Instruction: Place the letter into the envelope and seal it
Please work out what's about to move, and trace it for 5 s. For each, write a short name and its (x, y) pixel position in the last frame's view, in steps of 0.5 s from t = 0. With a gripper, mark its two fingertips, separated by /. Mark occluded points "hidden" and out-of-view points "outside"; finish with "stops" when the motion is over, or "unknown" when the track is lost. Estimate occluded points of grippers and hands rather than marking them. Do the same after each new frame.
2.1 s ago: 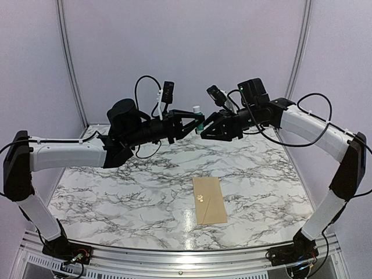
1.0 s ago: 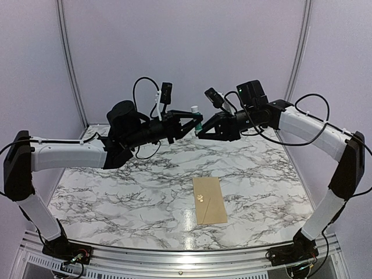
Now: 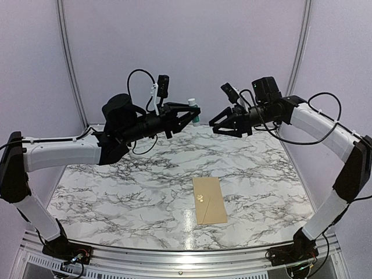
green and white glue stick: (194, 112) (197, 118) (198, 119) (196, 118) (194, 117) (194, 118) (195, 119) (196, 117) (194, 121) (191, 132) (192, 137)
robot's left gripper: (196, 108)/(198, 110) (201, 116)/(202, 117) (201, 115)/(202, 117) (197, 114)/(200, 115) (188, 107)/(191, 108) (197, 114)/(198, 115) (199, 115)/(200, 117) (197, 110)/(199, 111) (193, 119)/(197, 119) (188, 129)/(190, 131) (196, 132)/(197, 134)
robot's right gripper: (213, 131)/(211, 125) (205, 137)/(198, 132) (201, 133)/(199, 132) (199, 127)/(200, 126) (216, 125)/(217, 119) (203, 138)/(199, 134) (199, 137)/(195, 135) (195, 129)/(195, 129) (199, 131)/(204, 126) (218, 112)/(216, 107) (198, 127)/(193, 123)

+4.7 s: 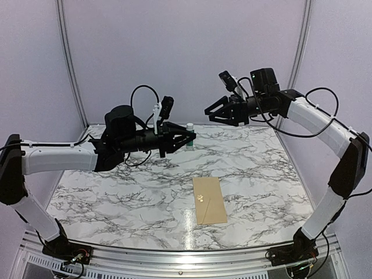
green and white glue stick: (190, 137) (195, 137) (196, 137) (196, 137) (196, 132) (197, 129) (198, 130) (193, 140) (191, 144) (191, 146) (189, 154)
clear glue stick cap: (252, 183) (252, 183) (252, 183) (252, 183) (252, 183) (252, 183) (252, 183) (252, 183) (252, 183) (252, 183) (243, 173)
robot's left gripper: (193, 133)/(194, 135) (199, 133)/(200, 135) (200, 135)/(201, 137) (199, 134)/(201, 137) (199, 132)/(202, 138) (201, 137)/(203, 141) (202, 137)/(203, 139) (196, 148)/(198, 150) (194, 153)/(195, 155) stops
robot's right gripper: (210, 118)/(206, 113) (196, 128)/(192, 125) (194, 127)/(191, 125) (192, 127)/(191, 126) (193, 121)/(192, 120) (194, 120)/(194, 120) (205, 114)/(203, 112) (240, 144)/(244, 137) (251, 173)/(257, 164) (251, 183)/(255, 175) (251, 184)/(254, 180)

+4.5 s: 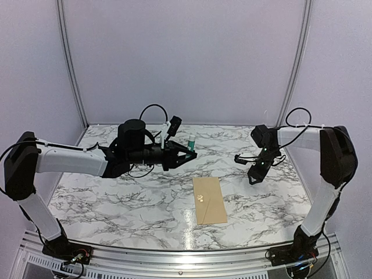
green and white glue stick: (191, 146) (189, 154) (188, 163) (185, 169) (181, 169) (183, 166) (183, 166) (185, 167) stops
clear glue stick cap: (252, 183) (242, 172) (233, 161) (218, 155) (198, 157) (193, 156) (191, 156) (192, 157) stops
robot's left gripper: (194, 153)/(195, 155) (194, 154)/(195, 156) (194, 160)/(195, 162) (182, 179)/(184, 181) (180, 175)/(181, 178) (182, 172)/(183, 175) (183, 172)/(184, 175) stops
robot's right gripper: (251, 183)/(255, 176) (251, 183)/(254, 180) (247, 172)/(248, 170) (214, 151)/(214, 149) (201, 158)/(200, 157) (196, 159)/(195, 158) (195, 157)/(195, 156) (195, 156)/(194, 155) (196, 157)/(195, 156) (199, 155)/(197, 154) (198, 160)/(197, 159)

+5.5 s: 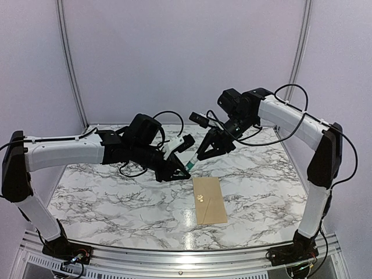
green and white glue stick: (189, 166) (192, 166) (193, 164) (198, 152) (203, 145) (204, 143) (202, 146) (193, 148) (177, 165) (165, 191) (169, 203)
clear glue stick cap: (196, 157) (197, 159) (198, 157) (201, 143) (205, 135) (205, 134) (203, 137) (194, 139) (179, 157) (170, 186) (174, 198)
robot's left gripper: (188, 174)/(189, 177) (191, 173)/(192, 176) (193, 167)/(195, 171) (201, 160)/(202, 162) (207, 153)/(208, 155) (207, 152)/(209, 154) (207, 150)/(208, 152) (197, 149)/(200, 151) (177, 177)/(180, 178) (159, 199)/(162, 201) (162, 208)/(168, 212)
robot's right gripper: (199, 159)/(198, 157) (198, 161)/(198, 160) (220, 132)/(220, 127) (224, 128)/(218, 123) (212, 132)/(205, 127) (208, 133)/(202, 130) (203, 134)/(202, 133) (200, 131)/(202, 128) (245, 129)/(252, 122) (256, 148)/(270, 136) (253, 153)/(268, 141)

